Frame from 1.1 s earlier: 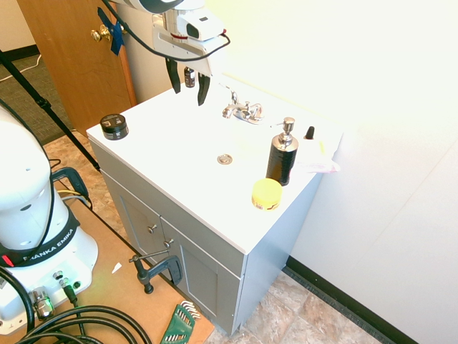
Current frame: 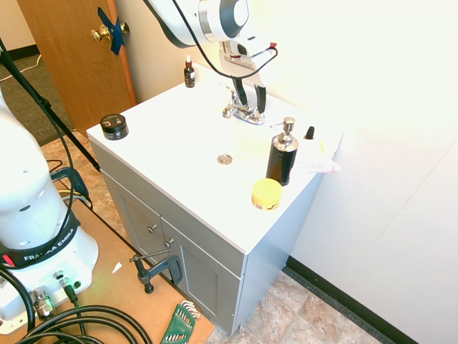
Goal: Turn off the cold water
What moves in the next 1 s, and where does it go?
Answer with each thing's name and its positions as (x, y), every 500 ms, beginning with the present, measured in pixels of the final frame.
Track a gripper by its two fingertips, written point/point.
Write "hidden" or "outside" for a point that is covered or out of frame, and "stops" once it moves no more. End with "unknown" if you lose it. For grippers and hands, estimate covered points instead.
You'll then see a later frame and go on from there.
gripper: (260, 108)/(244, 100) (270, 125)/(254, 117) (292, 125)/(277, 116)

